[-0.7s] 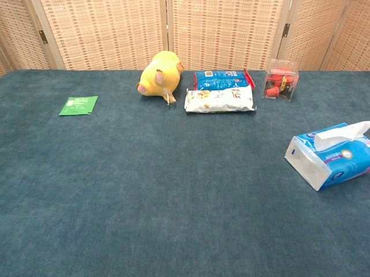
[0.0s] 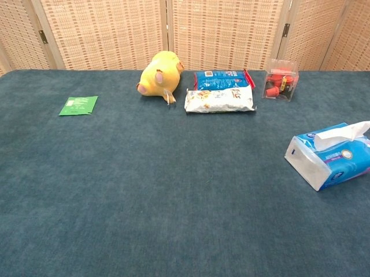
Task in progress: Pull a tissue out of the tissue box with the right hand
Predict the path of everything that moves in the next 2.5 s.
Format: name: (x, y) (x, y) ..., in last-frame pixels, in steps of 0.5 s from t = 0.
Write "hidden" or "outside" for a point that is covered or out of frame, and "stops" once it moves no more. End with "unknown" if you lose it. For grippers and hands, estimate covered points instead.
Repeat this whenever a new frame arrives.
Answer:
white tissue: (341, 135) (341, 135) (342, 131) (348, 106) (350, 165) (357, 182)

